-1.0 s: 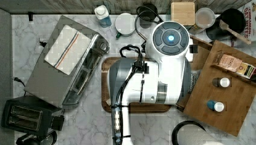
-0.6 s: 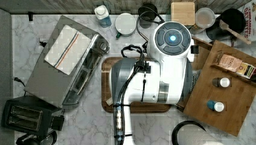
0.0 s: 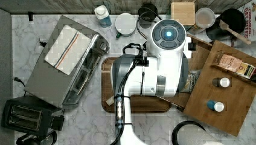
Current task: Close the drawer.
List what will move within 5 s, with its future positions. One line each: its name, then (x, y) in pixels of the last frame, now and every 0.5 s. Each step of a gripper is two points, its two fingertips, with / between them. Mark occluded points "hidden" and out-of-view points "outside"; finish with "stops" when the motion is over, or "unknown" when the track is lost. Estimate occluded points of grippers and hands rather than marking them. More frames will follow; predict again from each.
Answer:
wooden drawer with black handle: (187, 72) (187, 72) (187, 72) (187, 72) (187, 72) (187, 72) (187, 72) (196, 76) (206, 81) (217, 85) (219, 86)
bag of potato chips: (184, 81) (184, 81) (184, 81) (184, 81) (184, 81) (184, 81) (184, 81) (193, 85) (199, 88) hidden hidden
gripper: (158, 60)/(155, 57) (152, 52)/(150, 49) (148, 51)/(145, 48) (146, 52)/(144, 50) (146, 54)/(143, 53) (145, 54)/(143, 53) (152, 56)/(149, 55) (163, 61)/(160, 60) (173, 65)/(170, 64) (188, 72)/(185, 71) (189, 72)/(186, 71)

